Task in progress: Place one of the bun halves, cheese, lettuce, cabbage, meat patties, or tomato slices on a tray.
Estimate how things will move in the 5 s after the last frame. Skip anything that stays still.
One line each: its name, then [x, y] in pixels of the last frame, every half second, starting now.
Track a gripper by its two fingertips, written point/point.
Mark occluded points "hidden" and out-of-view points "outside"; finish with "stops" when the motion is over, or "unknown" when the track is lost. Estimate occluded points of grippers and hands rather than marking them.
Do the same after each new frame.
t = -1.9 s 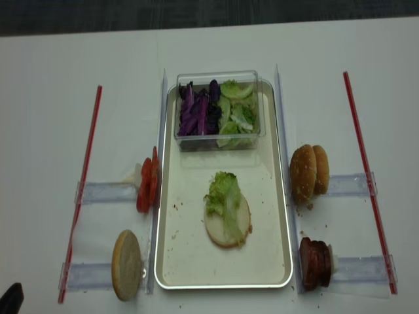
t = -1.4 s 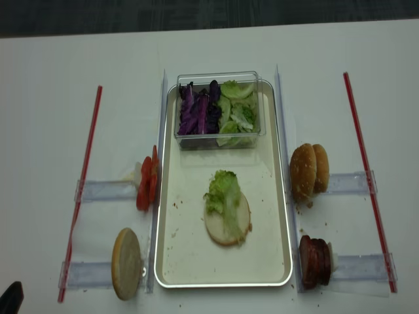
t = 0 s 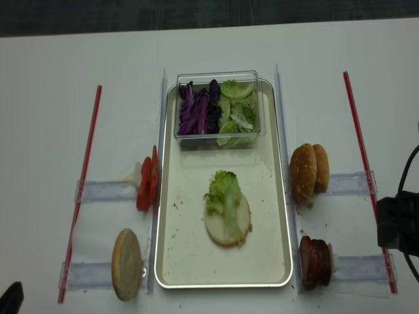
right gripper: outside outside outside [287, 256]/[318, 260] [283, 259]/[314, 262] [276, 260]/[307, 263] [279, 262]/[309, 264] [282, 263]/[311, 265] [286, 264]/[313, 265] [296, 264]/[310, 265] [300, 262]/[308, 263]

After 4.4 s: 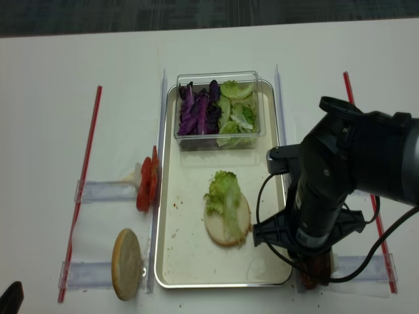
round meat slice: [306, 262] [305, 261] [293, 252] [281, 242] [268, 233] [251, 221] [235, 213] [228, 209] [222, 206] stops
right gripper: [295, 264]/[310, 265] [301, 263]/[309, 264] [289, 252]/[297, 253] [276, 240]/[285, 243] [263, 229]/[272, 233] [246, 214]/[255, 220] [229, 206]/[235, 213] [225, 202]/[230, 209] [220, 198]/[224, 205] stops

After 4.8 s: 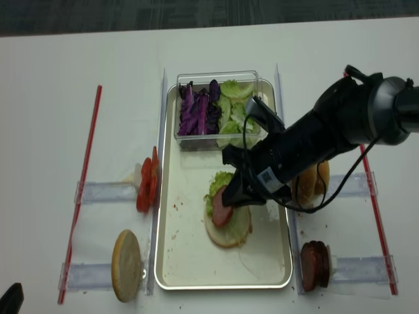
right gripper: [222, 198]/[225, 205] [221, 198]/[229, 205] [219, 196]/[239, 204] [224, 189]/[246, 195] [232, 170]/[257, 173] [253, 118]/[281, 116] [262, 101]/[290, 100] [306, 90]/[336, 90] [351, 79]/[382, 79] [395, 105]/[412, 106] outside

